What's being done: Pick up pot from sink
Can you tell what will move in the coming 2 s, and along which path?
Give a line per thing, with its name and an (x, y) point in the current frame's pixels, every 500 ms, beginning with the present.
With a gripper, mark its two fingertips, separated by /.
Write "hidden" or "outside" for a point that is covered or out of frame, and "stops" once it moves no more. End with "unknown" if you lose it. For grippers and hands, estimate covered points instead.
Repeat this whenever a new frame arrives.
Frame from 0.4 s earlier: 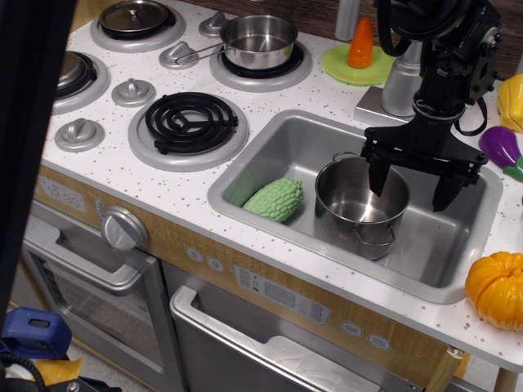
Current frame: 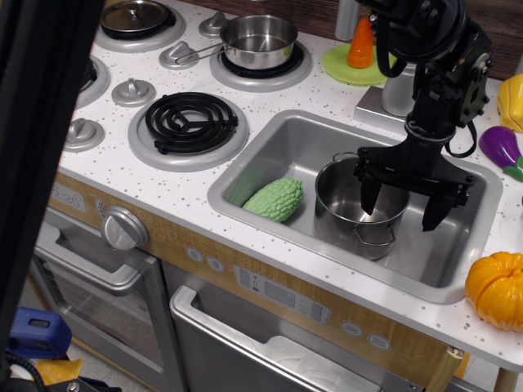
steel two-handled pot: (360, 207) (360, 207) (360, 207) (345, 207) (342, 199)
black robot gripper: (369, 214)/(426, 230) (360, 220)/(417, 237) (359, 224)/(404, 240) (365, 227)/(388, 238) (378, 221)/(387, 227)

